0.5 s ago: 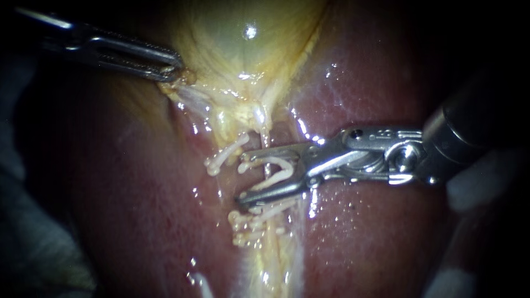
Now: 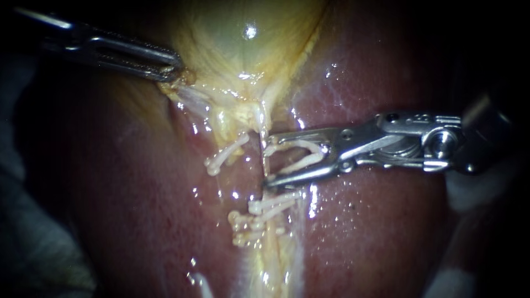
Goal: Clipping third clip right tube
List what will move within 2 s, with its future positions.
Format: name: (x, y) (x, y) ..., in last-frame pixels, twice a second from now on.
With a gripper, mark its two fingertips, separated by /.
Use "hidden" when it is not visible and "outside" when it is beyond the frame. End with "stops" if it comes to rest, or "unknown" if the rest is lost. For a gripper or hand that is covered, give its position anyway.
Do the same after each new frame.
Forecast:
white surgical clip: (296, 156) (300, 151) (267, 156) (261, 148) (258, 142)
right gripper: (268, 139)/(265, 185) (274, 137)/(271, 175) (242, 140)/(236, 177) (230, 138)/(228, 162) (224, 137)/(223, 153)

